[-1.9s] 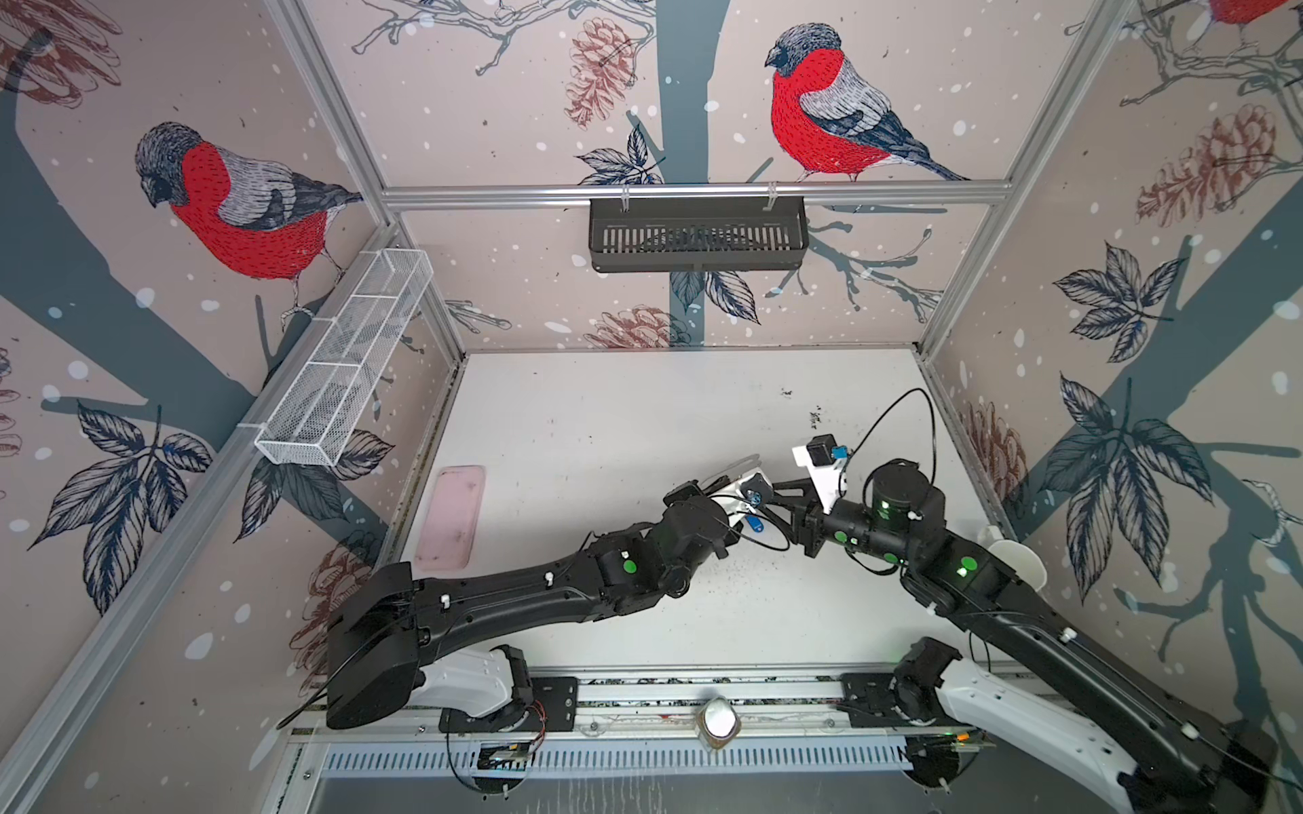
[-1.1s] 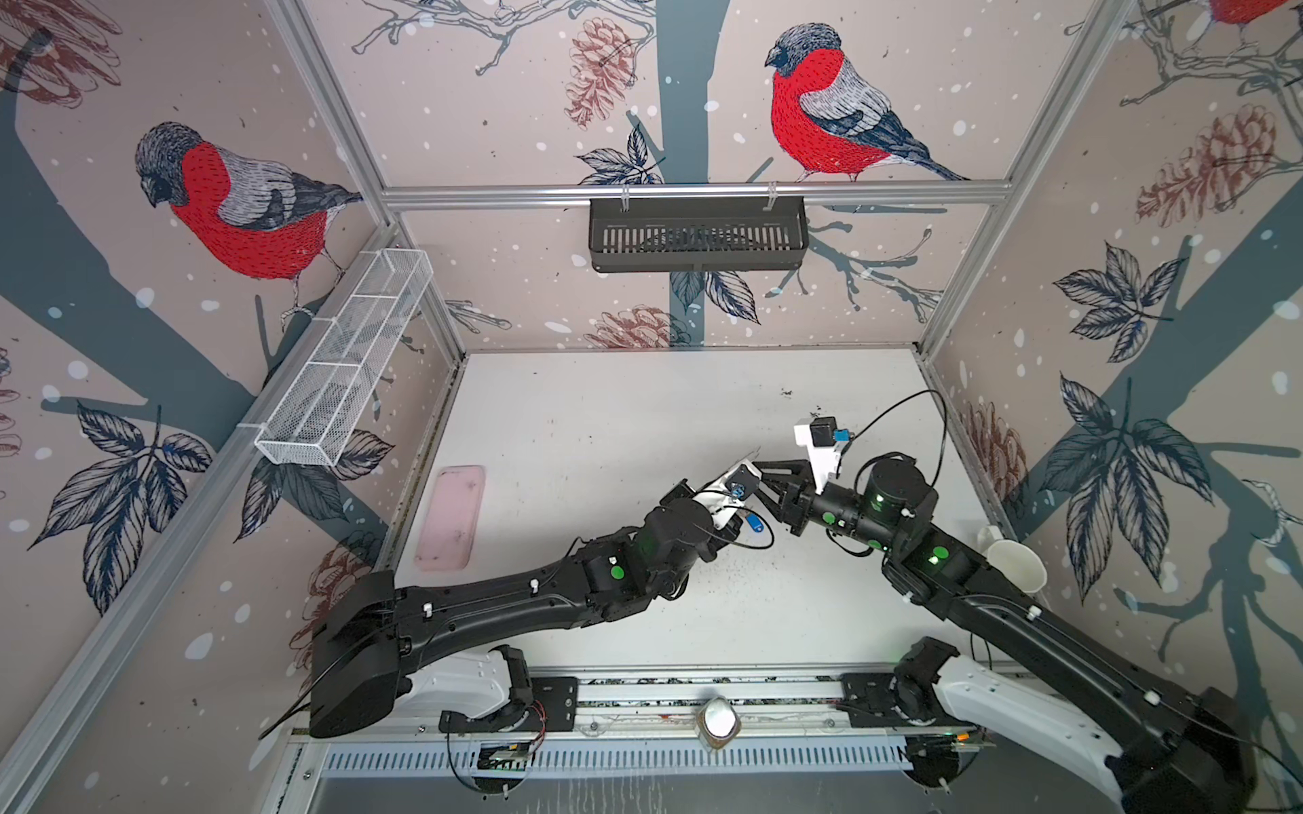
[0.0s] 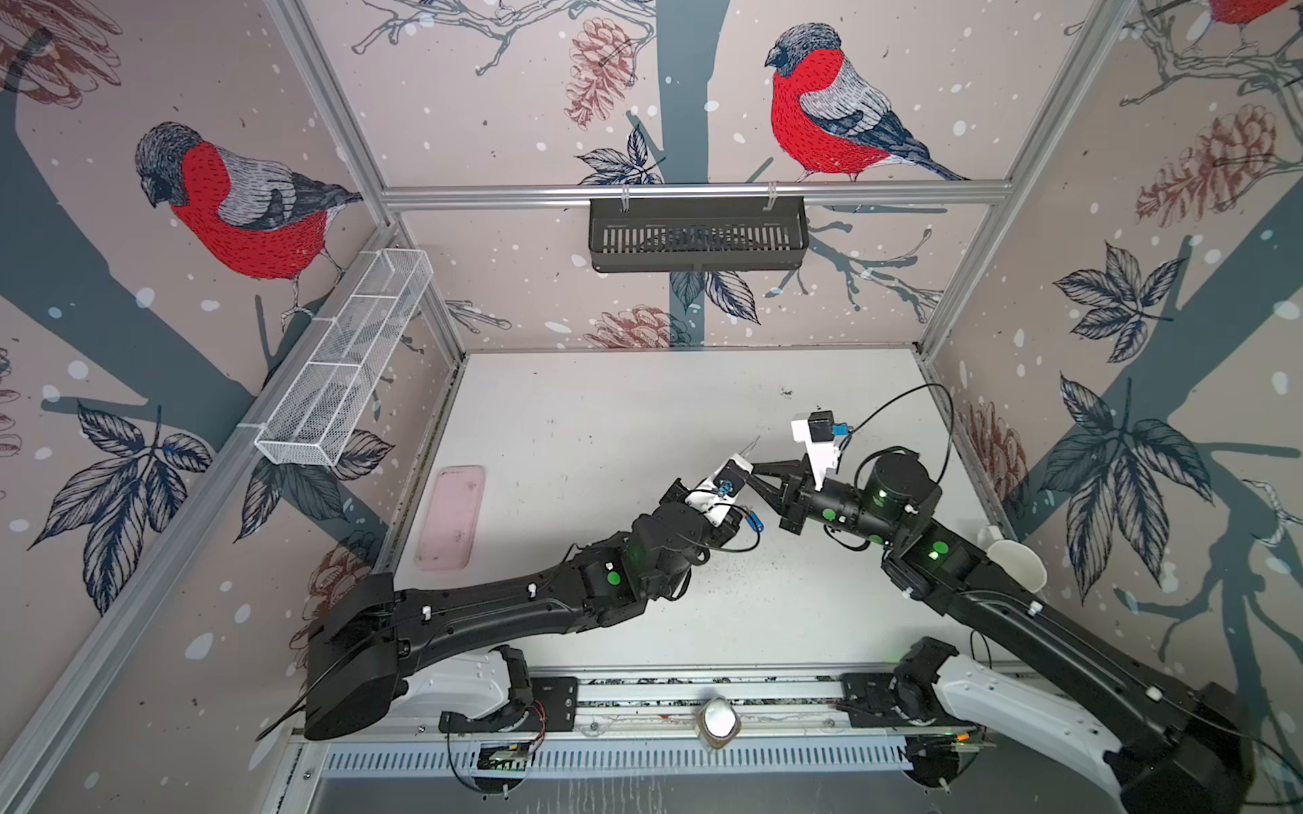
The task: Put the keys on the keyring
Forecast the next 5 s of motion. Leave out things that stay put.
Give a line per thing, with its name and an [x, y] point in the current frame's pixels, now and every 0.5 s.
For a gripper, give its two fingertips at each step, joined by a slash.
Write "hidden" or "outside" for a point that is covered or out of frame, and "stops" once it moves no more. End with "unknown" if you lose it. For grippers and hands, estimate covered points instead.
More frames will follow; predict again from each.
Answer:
flat metal keyring holder: [743, 454] [749, 456] [731, 480] [732, 509] [732, 496] [726, 466] [724, 465] [721, 488] [726, 501] [730, 506] [733, 511]
yellow-capped key: hidden hidden hidden hidden [776, 551] hidden hidden [749, 527] [767, 543] [779, 544] [788, 539]
robot's left gripper: [728, 468]/[730, 469] [719, 472]/[732, 483] [690, 465]/[709, 480] [716, 453]/[734, 469] [711, 458]/[717, 464] [689, 461]/[701, 472] [690, 465]/[706, 480] [703, 475]/[716, 493] [715, 484]/[721, 495] [725, 495]/[729, 504] [724, 502]/[728, 514]
robot's right gripper: [741, 468]/[741, 468] [739, 462]/[739, 462] [735, 475]/[735, 475] [727, 495]/[727, 495] [737, 487]/[738, 487] [751, 475]/[751, 475] [747, 477]/[747, 477] [737, 488]/[737, 488] [734, 500]/[734, 500] stops

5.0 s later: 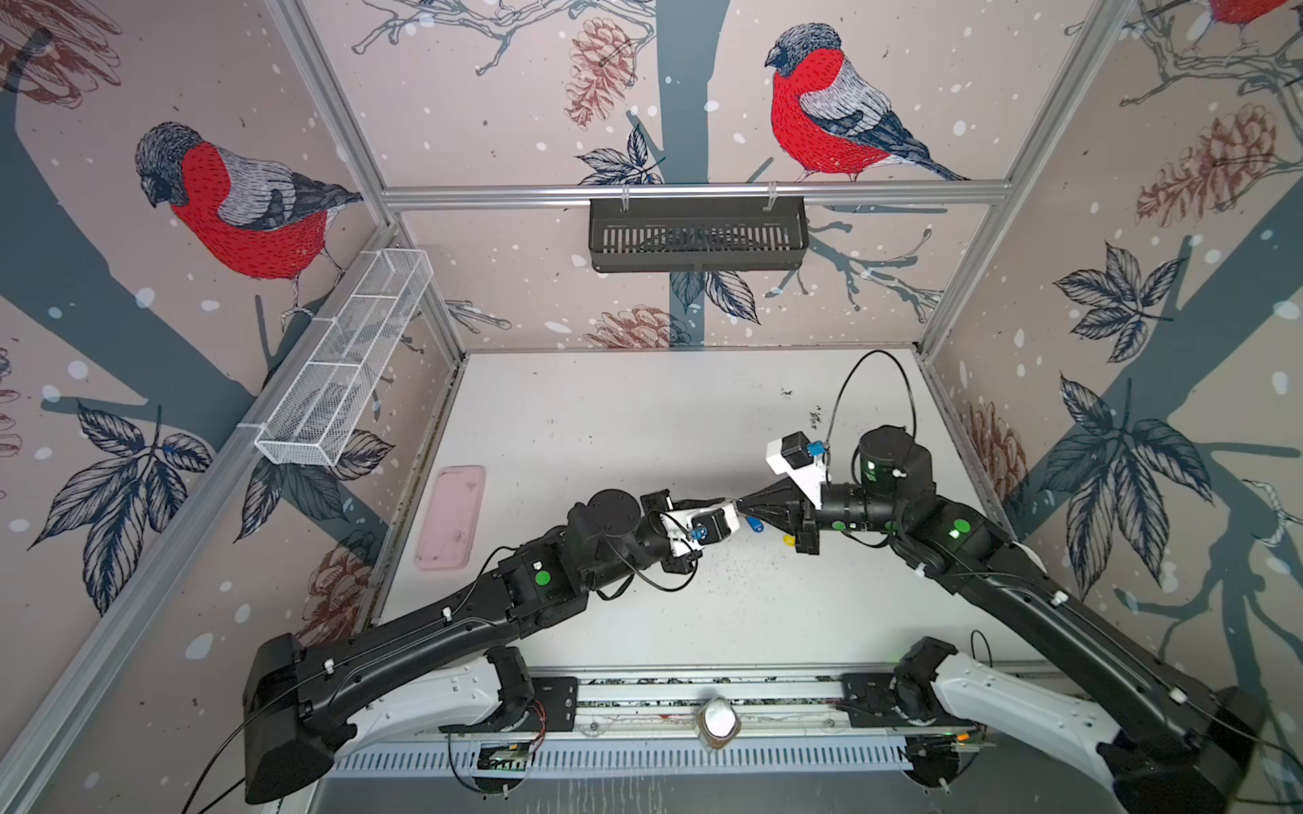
flat metal keyring holder: [733, 511] [734, 504] [736, 498] [731, 502] [714, 536] [721, 546] [748, 538] [739, 553] [742, 548] [740, 537] [728, 531]
yellow-capped key: [788, 539] [777, 518] [766, 497] [757, 480] hidden [706, 556] [719, 547] hidden hidden [706, 550] [698, 556]
robot's left gripper: [724, 502]/[728, 514] [731, 512]/[731, 513] [720, 499]/[721, 500] [713, 489]/[725, 506] [690, 497]/[703, 516] [725, 504]/[733, 517] stops
robot's right gripper: [738, 506]/[738, 505] [738, 509]/[738, 509] [718, 499]/[719, 499] [730, 501]/[730, 501] [741, 504]/[741, 504] [734, 509]/[733, 509] [729, 510]/[729, 510] [727, 523]/[727, 522] [726, 522]/[726, 522] [729, 518]/[728, 500] [749, 531]/[750, 503]

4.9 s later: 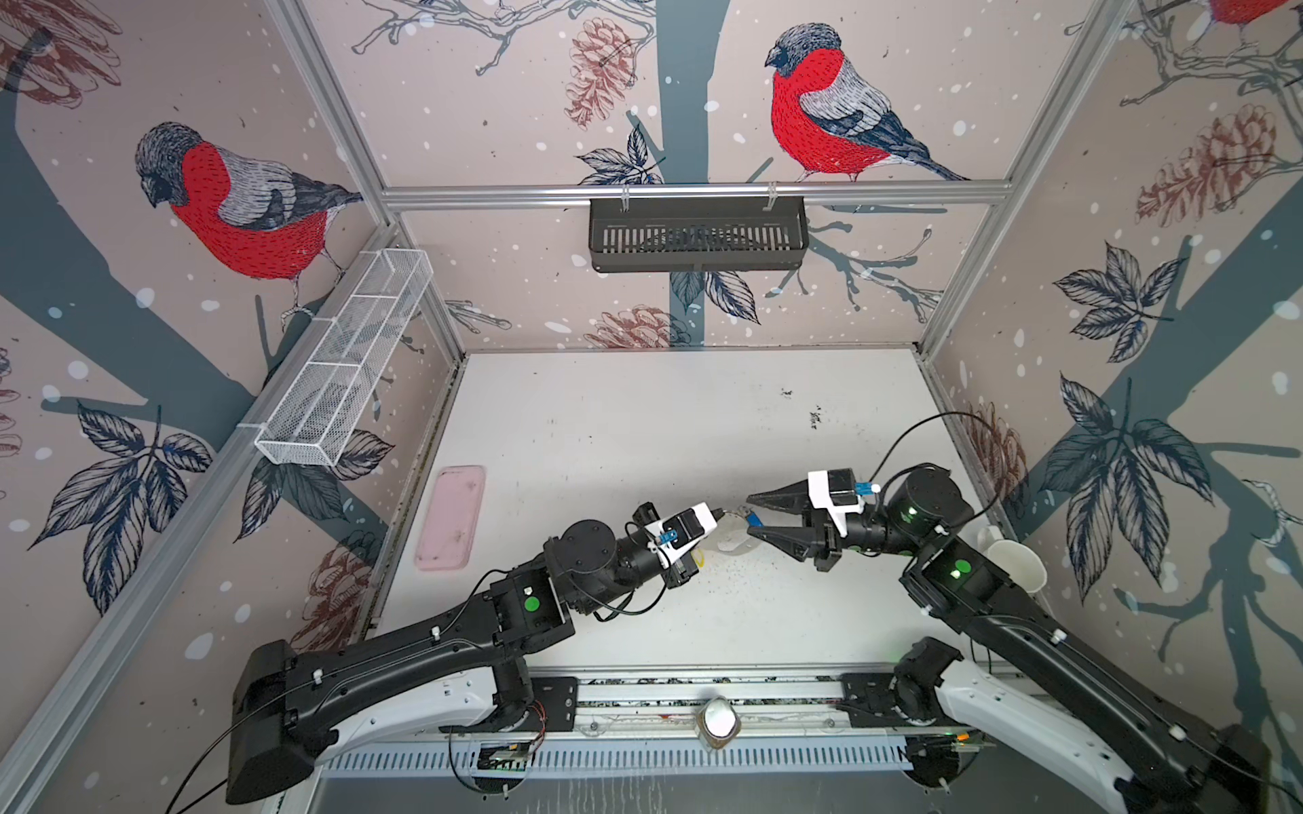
flat metal keyring holder: [731, 533] [719, 521] [719, 509] [707, 507] [704, 508] [703, 511] [702, 513] [702, 513] [702, 513] [713, 529] [721, 543]
blue-capped key: [749, 519] [749, 519] [749, 519] [749, 519] [749, 519] [749, 519] [749, 519] [749, 519] hidden [751, 476] [737, 505]
robot's left gripper: [722, 513]/[723, 513] [719, 505]/[719, 506] [711, 490]/[711, 491] [694, 488]/[694, 488] [691, 488]/[691, 488] [692, 494]/[692, 494] [690, 495]/[690, 495] [690, 495]/[690, 495] [690, 495]/[690, 496] [703, 510]/[703, 511] [711, 525]/[711, 525]
robot's right gripper: [748, 527]/[749, 500] [730, 539]/[733, 517] [738, 521]/[743, 505] [755, 507]/[770, 499] [741, 508]/[760, 506] [743, 509]/[759, 508] [745, 511]/[752, 511] [743, 509]/[751, 509] [749, 505]/[749, 505] [755, 466]/[755, 466] [746, 501]/[746, 501]

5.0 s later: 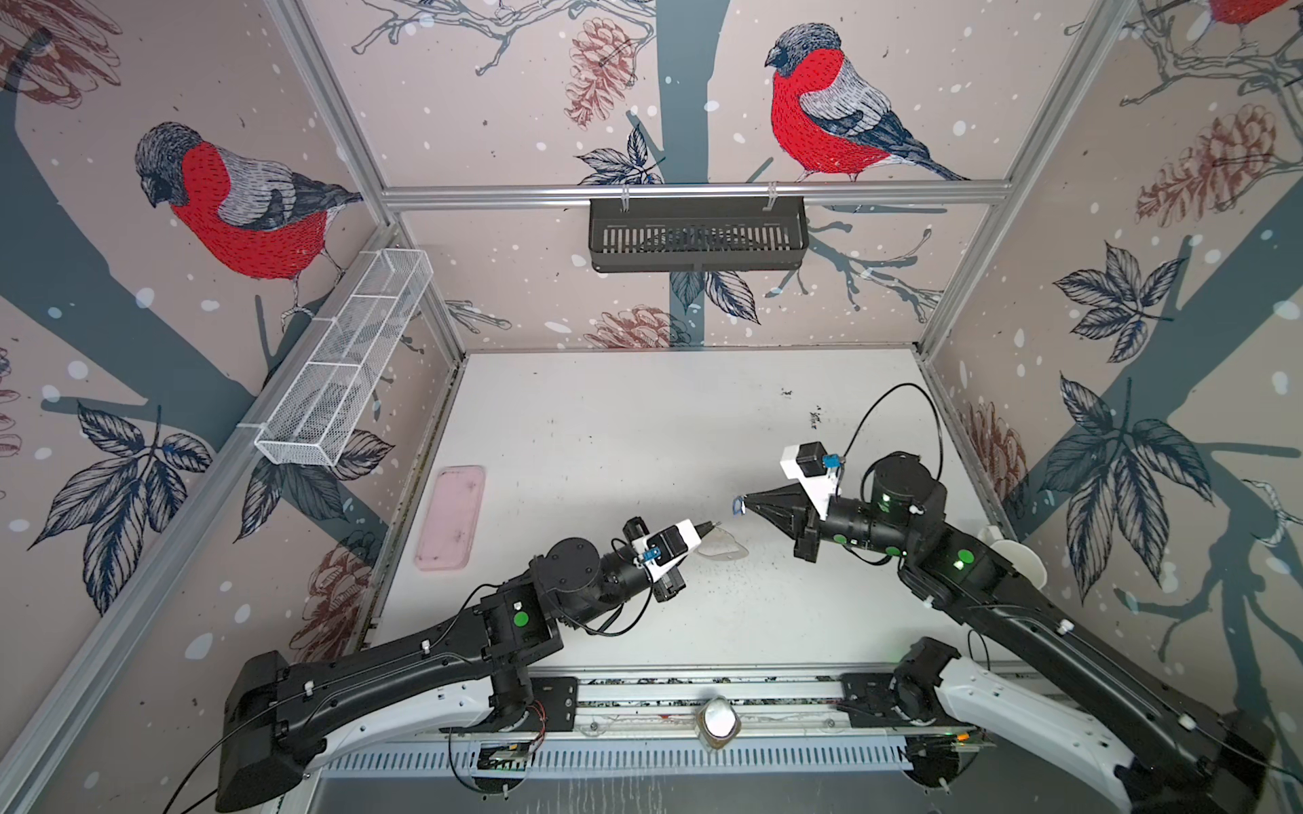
flat metal keyring holder: [721, 543] [721, 550] [722, 556] [726, 558] [729, 558] [723, 570] [724, 563] [718, 519] [717, 512] [713, 513] [703, 515]
yellow-capped key: hidden hidden hidden hidden [698, 564] [700, 566] hidden hidden [713, 505] [719, 527] hidden
blue-capped key: [737, 505] [735, 515] [732, 525] [732, 530] [731, 531] [727, 539] hidden [724, 503] stops
robot's left gripper: [711, 525]/[711, 525] [716, 530]/[717, 531] [719, 529]/[719, 530] [724, 531]/[725, 531] [723, 534]/[723, 534] [720, 538]/[720, 539] [723, 533]/[724, 534] [715, 487]/[716, 487] [720, 466]/[720, 467] [719, 476]/[719, 476] [716, 483]/[716, 483]
robot's right gripper: [746, 501]/[746, 500] [736, 529]/[736, 529] [735, 532]/[735, 532] [738, 528]/[738, 528] [739, 523]/[740, 523] [732, 531]/[733, 530] [735, 540]/[739, 518] [755, 490]/[766, 472] [749, 479]/[750, 478] [725, 483]/[726, 481] [727, 494]/[735, 480]

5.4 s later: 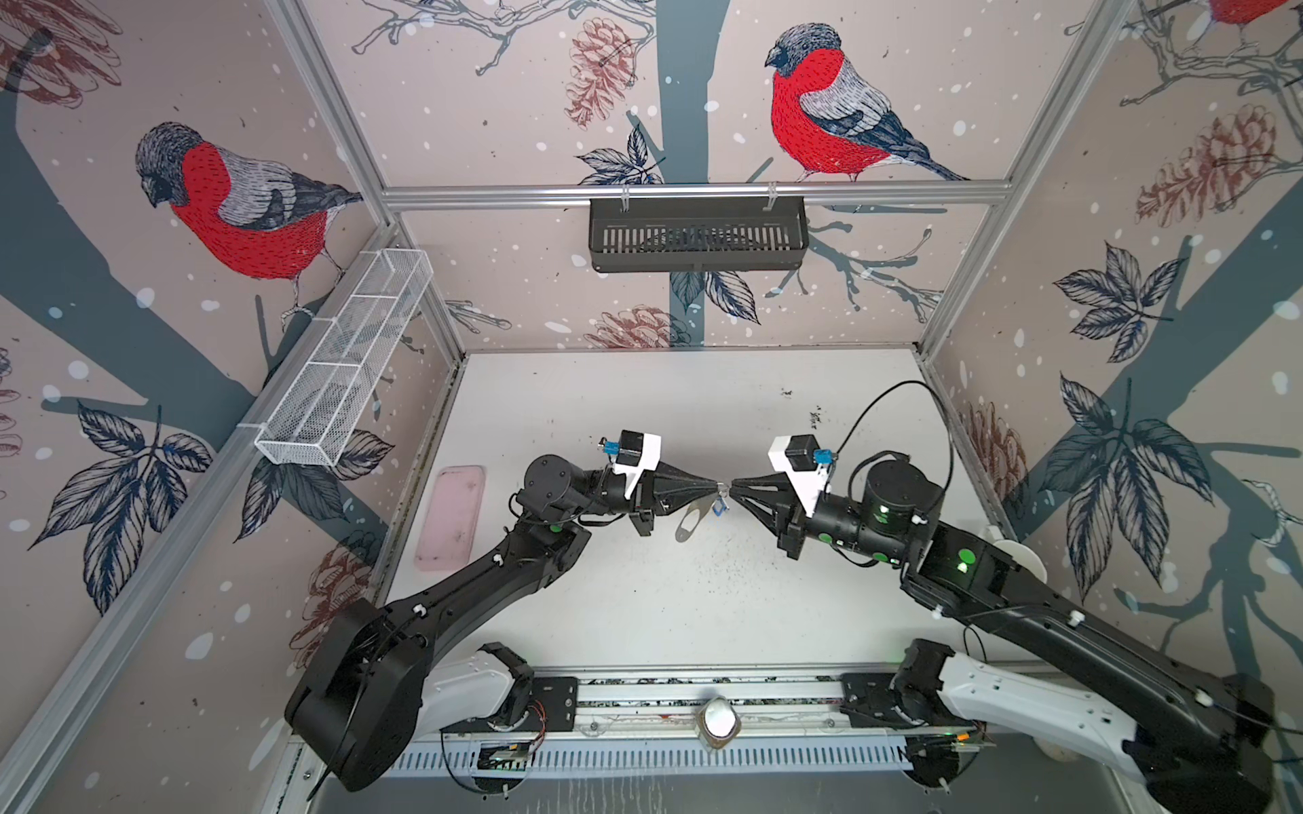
flat metal keyring holder: [694, 517] [706, 522] [709, 522] [711, 525] [704, 524] [702, 526] [706, 529] [712, 529] [719, 533] stops
robot's left gripper: [716, 485]/[716, 485] [714, 487]/[714, 487] [714, 487]/[714, 488] [714, 488]/[714, 489] [713, 490]/[713, 490] [714, 489]/[714, 490] [713, 486]/[713, 492] [690, 452]/[695, 470] [700, 471]/[706, 485] [714, 490]/[718, 507] [722, 500]/[723, 510]
robot's right gripper: [730, 492]/[734, 485] [720, 500]/[724, 490] [726, 498]/[731, 487] [723, 498]/[727, 487] [719, 498]/[724, 488] [718, 496]/[719, 492] [720, 496]/[720, 495] [722, 498]/[722, 497] [725, 502]/[725, 501] stops

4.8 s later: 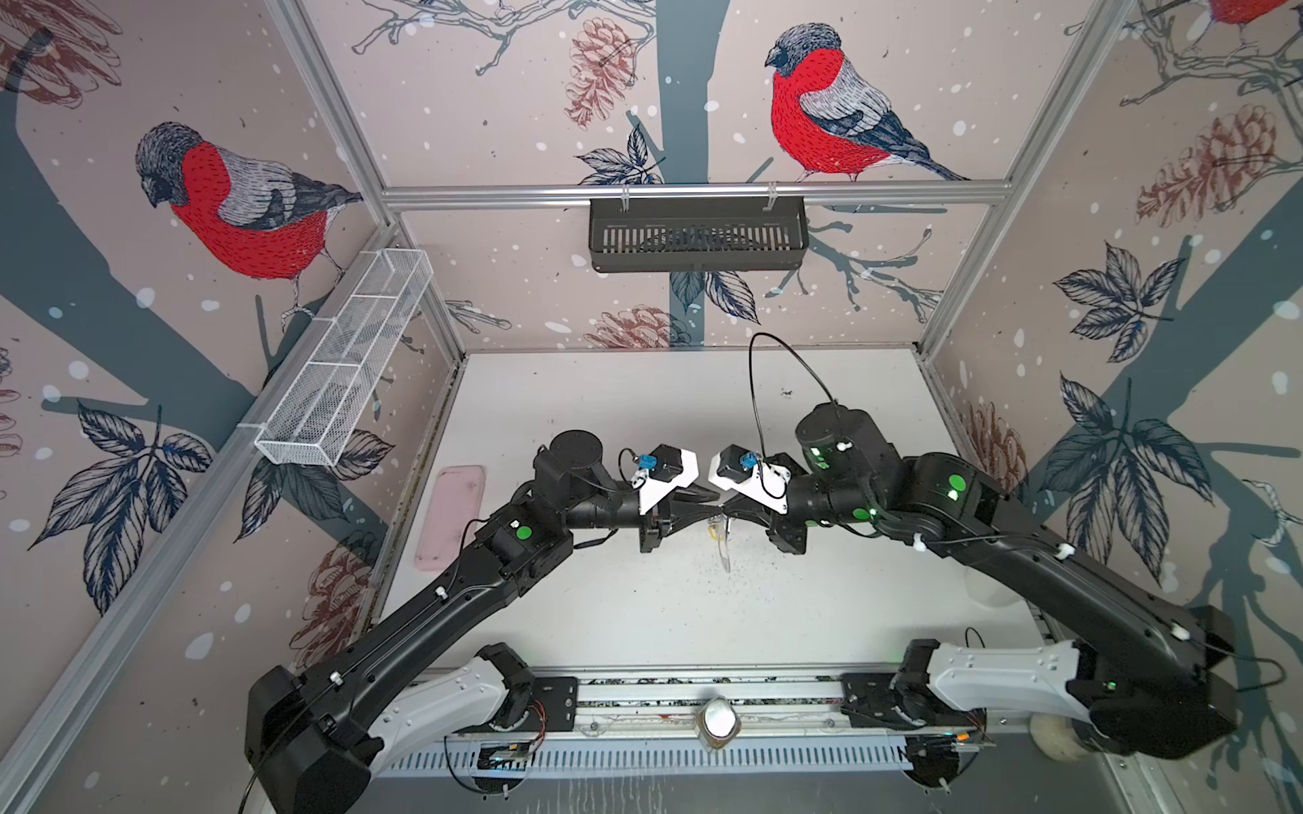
flat metal keyring holder: [723, 543] [723, 540] [727, 544] [723, 543] [697, 543] [706, 546] [711, 549] [694, 548] [681, 552] [701, 555] [706, 557]
yellow-capped key: [713, 529] hidden [712, 526] [705, 529] hidden hidden hidden hidden hidden [692, 554] hidden
robot's right gripper: [725, 512]/[725, 511] [727, 515]/[727, 514] [731, 518]/[731, 515] [734, 522]/[738, 513] [716, 528]/[716, 527] [715, 542]/[717, 534] [730, 530]/[736, 511] [723, 520]/[724, 518] [712, 535]/[716, 520] [742, 528]/[744, 519] [721, 531]/[722, 526]

